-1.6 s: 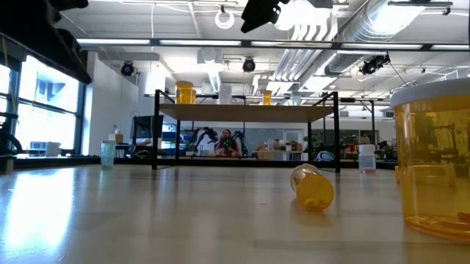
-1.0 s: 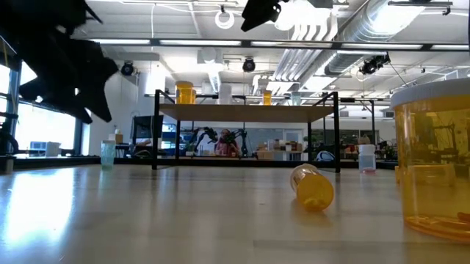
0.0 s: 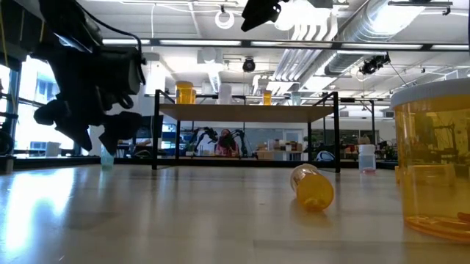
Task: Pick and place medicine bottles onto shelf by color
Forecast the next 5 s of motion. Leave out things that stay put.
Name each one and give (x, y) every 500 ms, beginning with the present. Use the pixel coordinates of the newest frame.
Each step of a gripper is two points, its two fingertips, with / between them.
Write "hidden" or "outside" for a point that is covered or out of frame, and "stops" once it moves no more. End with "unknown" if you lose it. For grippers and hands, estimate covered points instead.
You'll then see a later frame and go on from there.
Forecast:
translucent green pill bottle: (108, 154) (108, 154) (108, 154) (107, 155) (107, 153) (123, 128) (156, 75) (182, 46) (197, 24) (203, 15) (208, 10)
robot's left gripper: (90, 148)/(112, 153) (95, 158)/(115, 164) (98, 161)/(110, 166) (101, 162)/(108, 165) (97, 163)/(101, 167) (119, 146)/(117, 147) (164, 96)/(162, 92) (192, 62)/(190, 58) (208, 45)/(207, 40) (215, 27)/(216, 21) (215, 27)/(216, 21)
robot's right gripper: (244, 18)/(243, 30) (244, 18)/(243, 30) (244, 18)/(243, 30) (244, 18)/(243, 30) (253, 10)/(249, 23) outside/(249, 2) outside outside outside/(192, 2) outside/(195, 6) outside/(195, 1)

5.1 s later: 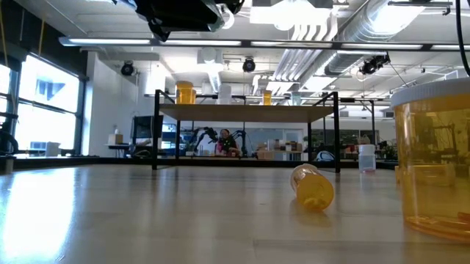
translucent green pill bottle: (209, 9) (211, 11) hidden hidden hidden (297, 82) (301, 91) (297, 94) stops
robot's left gripper: (215, 27)/(216, 21) (215, 28)/(215, 21) (210, 38)/(210, 28) (203, 28)/(198, 16) stops
robot's right gripper: outside/(195, 0) outside/(196, 1) outside (254, 2)/(255, 6) (278, 51)/(282, 53) (292, 76)/(296, 77) (296, 83)/(301, 84) (291, 90)/(296, 91) (293, 91)/(298, 92) (291, 90)/(300, 92) (295, 75)/(304, 78)

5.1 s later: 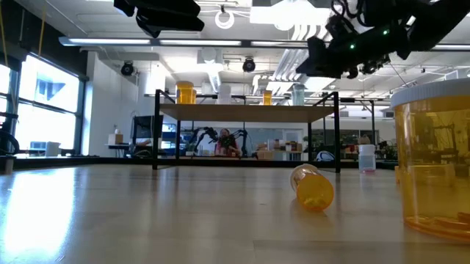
small amber pill bottle: (425, 175) (425, 175) (425, 175) (425, 175) (425, 175) (425, 175) (425, 175) (409, 163) (335, 109) (266, 45) (265, 15)
robot's left gripper: (203, 26)/(199, 14) (203, 27)/(199, 14) (202, 28)/(198, 15) (200, 32)/(196, 19) (198, 36)/(194, 23) (198, 36)/(194, 23) (198, 36)/(194, 23) (197, 36)/(194, 22) (193, 41)/(191, 21) (209, 56)/(209, 32) (224, 42)/(227, 19)
robot's right gripper: (295, 70)/(305, 74) (309, 63)/(314, 70) (327, 39)/(324, 53) (332, 54)/(331, 62) (389, 128)/(386, 131) (409, 163)/(406, 159) (421, 180)/(418, 174) (413, 170)/(410, 168) (329, 111)/(325, 110) (264, 49)/(258, 43) (269, 19)/(263, 10)

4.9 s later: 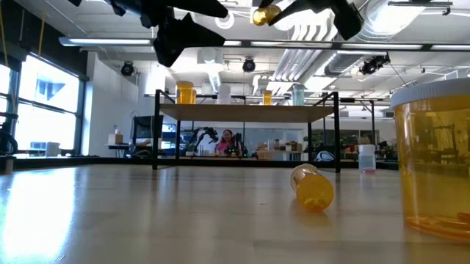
small amber pill bottle: (267, 15) (261, 14) (251, 13) (237, 5) (230, 2) (230, 5) (231, 5) (232, 16) (223, 32) (203, 36) (183, 40)
robot's left gripper: (223, 41)/(225, 17) (231, 27)/(234, 5) (232, 28)/(235, 6) (235, 22)/outside (236, 16)/outside (236, 13)/outside (236, 15)/(237, 1) (237, 30)/(239, 21) (221, 51)/(223, 45) (191, 64)/(193, 60) (184, 56)/(185, 51)
robot's right gripper: (268, 21)/(263, 12) (266, 17)/(260, 8) (254, 23)/(247, 14) (241, 10)/outside (234, 5)/outside (234, 8)/outside (234, 16)/outside (240, 21)/outside (236, 18)/outside (231, 7)/outside outside

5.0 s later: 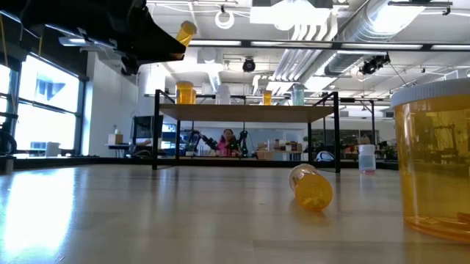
small amber pill bottle: (183, 40) (190, 30) (197, 20) (204, 10) (207, 10) (210, 9) (212, 9) (212, 9) (228, 6) (244, 3) (274, 27)
robot's left gripper: (184, 56)/(185, 51) (185, 46)/(185, 40) (197, 39)/(197, 32) (210, 25)/(210, 17) (211, 30)/(212, 24) (215, 23)/(216, 17) (215, 26)/(217, 21) (215, 27)/(216, 22) (214, 35)/(216, 28) (211, 37)/(214, 29) (210, 34)/(212, 25)
robot's right gripper: outside outside outside outside outside outside outside outside/(208, 1) outside/(209, 5) outside (268, 6)/(271, 10)

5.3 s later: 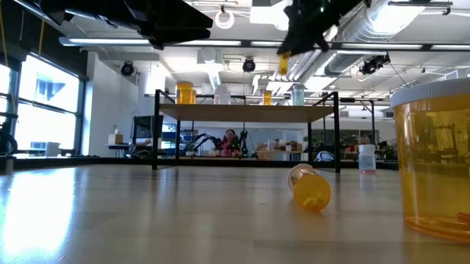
small amber pill bottle: (284, 62) (270, 65) (270, 75) (269, 85) (269, 95) stops
robot's left gripper: (210, 34)/(212, 25) (210, 35)/(213, 26) (210, 36)/(213, 27) (210, 36)/(213, 28) (210, 36)/(213, 27) (210, 36)/(212, 28) (210, 37)/(212, 29) (199, 28)/(199, 19) (189, 6)/outside (188, 5)/outside (187, 13)/outside
robot's right gripper: (277, 55)/(281, 57) (262, 57)/(266, 60) (258, 84)/(262, 85) (260, 91)/(264, 92) (261, 94)/(267, 96) (260, 88)/(268, 91) (277, 57)/(285, 62) (310, 50)/(315, 57) (340, 15)/(336, 29) (352, 32)/(344, 52) (426, 25)/(374, 72)

